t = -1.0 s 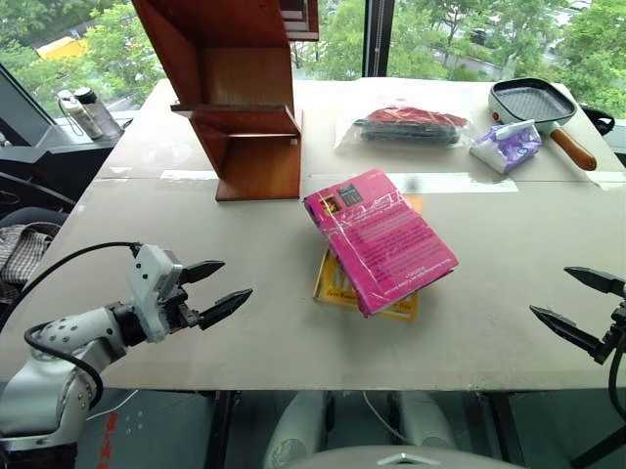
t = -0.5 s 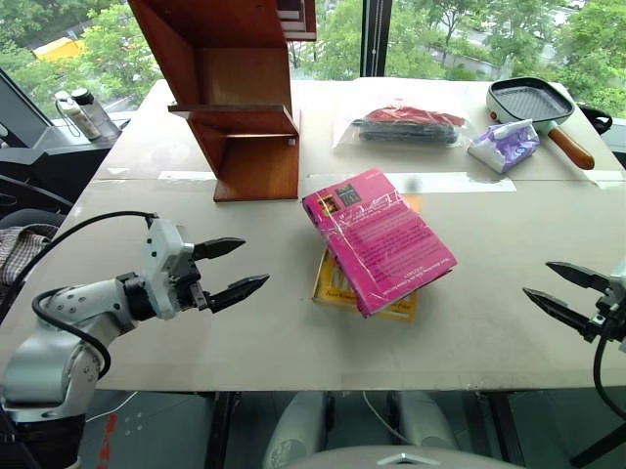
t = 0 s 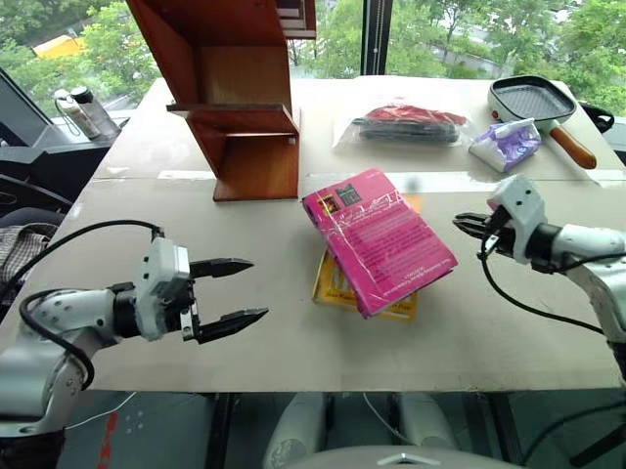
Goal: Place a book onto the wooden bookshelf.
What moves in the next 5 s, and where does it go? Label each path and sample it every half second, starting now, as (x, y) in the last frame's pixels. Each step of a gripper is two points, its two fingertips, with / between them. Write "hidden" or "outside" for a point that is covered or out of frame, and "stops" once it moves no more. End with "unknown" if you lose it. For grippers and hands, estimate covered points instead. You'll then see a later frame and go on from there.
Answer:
pink book: (378, 239) (368, 241) (348, 244) (347, 244) (346, 244) (346, 244) (360, 241) (354, 198) (364, 40) (299, 40) (248, 80)
left gripper: (254, 264)/(269, 310) (240, 265)/(256, 314) (238, 272)/(255, 319) (232, 266)/(254, 285) (271, 259)/(280, 241) (307, 258)/(313, 231) (321, 251)/(326, 240) (315, 216)/(319, 207) (346, 41)/(342, 19) (298, 43)/(296, 29) (259, 84)/(259, 64)
right gripper: (455, 216)/(452, 222) (404, 216)/(402, 224) (381, 223)/(379, 230) (443, 224)/(432, 248) (470, 234)/(459, 290) (469, 241)/(458, 309) (473, 240)/(460, 308) (481, 218)/(464, 278) (559, 137)/(524, 182) (544, 114)/(513, 165) (529, 94)/(502, 152)

